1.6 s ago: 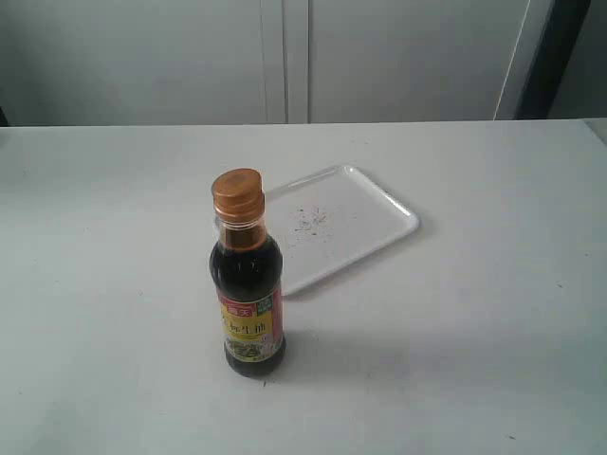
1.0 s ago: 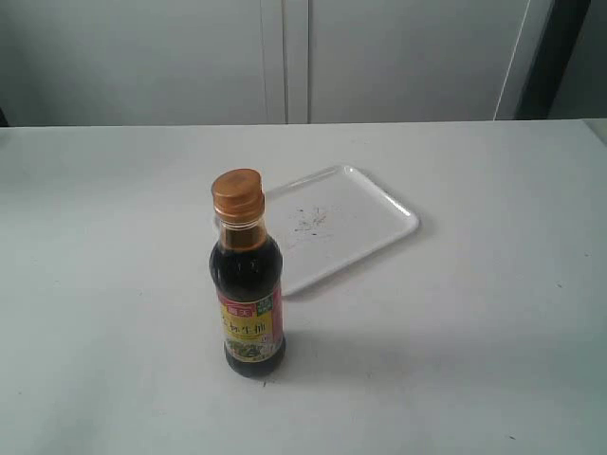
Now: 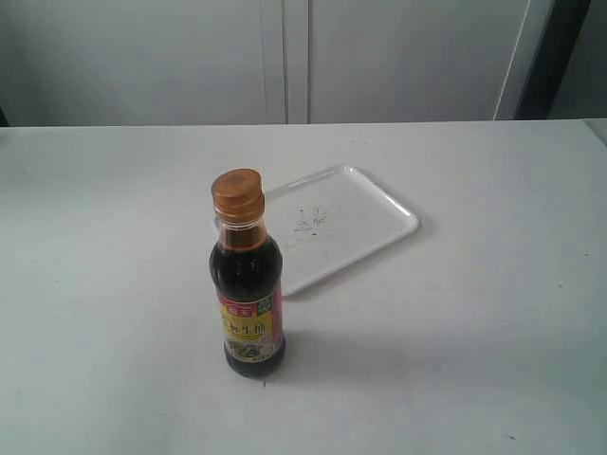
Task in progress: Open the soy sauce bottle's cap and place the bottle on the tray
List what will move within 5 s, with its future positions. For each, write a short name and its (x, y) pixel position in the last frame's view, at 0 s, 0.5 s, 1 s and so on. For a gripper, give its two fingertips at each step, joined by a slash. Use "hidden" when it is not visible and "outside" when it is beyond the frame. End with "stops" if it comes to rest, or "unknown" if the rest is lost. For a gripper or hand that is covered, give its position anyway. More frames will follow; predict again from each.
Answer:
robot's left gripper: outside (68, 73)/(71, 75) (119, 83)/(139, 105) (218, 93)/(262, 149) (248, 141)/(290, 188) (261, 188)/(299, 244) (255, 235)/(293, 294) (256, 253)/(293, 314) (262, 261)/(287, 305) stops

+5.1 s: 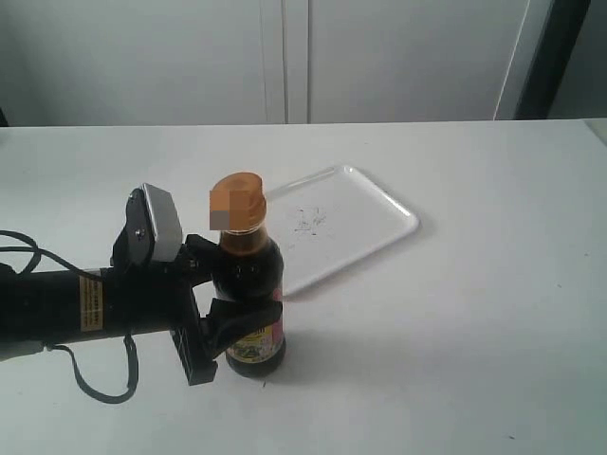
robot's right gripper: outside outside outside outside (527, 6)/(527, 6) (397, 87)/(397, 87) (351, 154)/(351, 153) (284, 176)/(284, 176) (253, 177)/(253, 177) (224, 151)/(224, 151) (181, 109)/(181, 109)

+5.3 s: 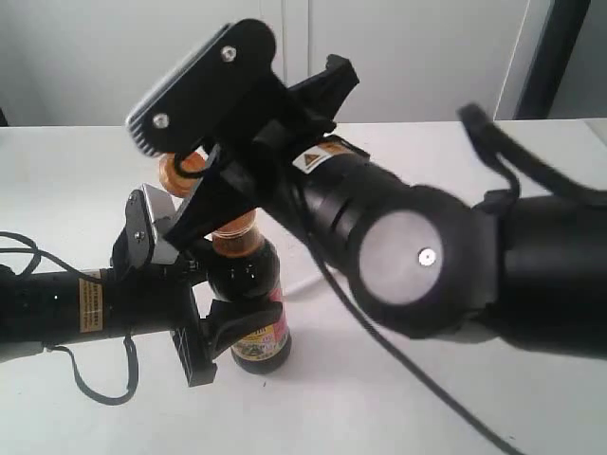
soy sauce bottle with orange flip cap: (246, 277) (246, 277) (246, 277) (246, 277) (242, 273) (236, 244) (233, 200) (246, 155) (263, 150) (276, 150) (298, 149)
robot's left gripper: (264, 262)/(287, 310) (264, 262)/(287, 311) (264, 262)/(287, 311) (264, 262)/(287, 310) (260, 259)/(286, 300) (250, 245)/(278, 285) (246, 186)/(280, 217) (258, 148)/(294, 172) (273, 143)/(308, 162) (292, 146)/(328, 165) (303, 141)/(339, 159)
robot's right gripper: (204, 109)/(204, 109) (291, 155)/(291, 155) (418, 224)/(419, 224) (519, 227)/(519, 227) (503, 214)/(503, 214) (499, 214)/(499, 214) (499, 213)/(499, 213) (498, 211)/(498, 211) stops

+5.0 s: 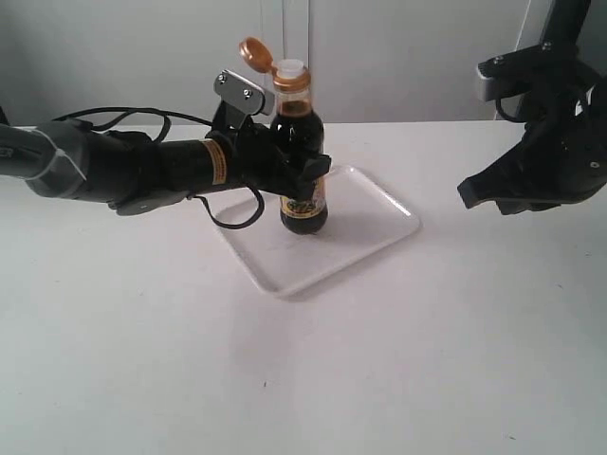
robot's left gripper: (303, 141)/(339, 159) (303, 150)/(339, 167) (302, 133)/(354, 157) (303, 134)/(355, 160) (307, 123)/(358, 153) (294, 66)/(352, 98) outside/(343, 34) outside/(313, 3) outside outside (1, 100)/(5, 102)
robot's right gripper: (497, 208)/(497, 208) (496, 208)/(497, 208) (496, 208)/(497, 208) (497, 208)/(497, 208) (497, 208)/(497, 208) (497, 209)/(497, 209) (497, 209)/(497, 209) (497, 209)/(497, 209) (497, 211)/(497, 211) (498, 211)/(498, 211) (492, 192)/(492, 192)

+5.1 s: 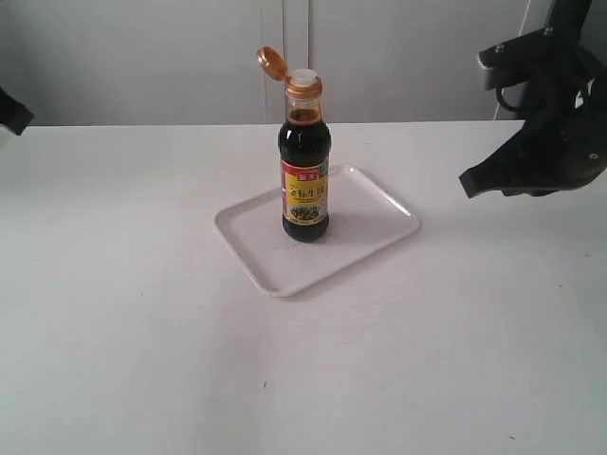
robot's right gripper: (500, 188)/(500, 188) (575, 185)/(575, 185) outside outside outside outside stops

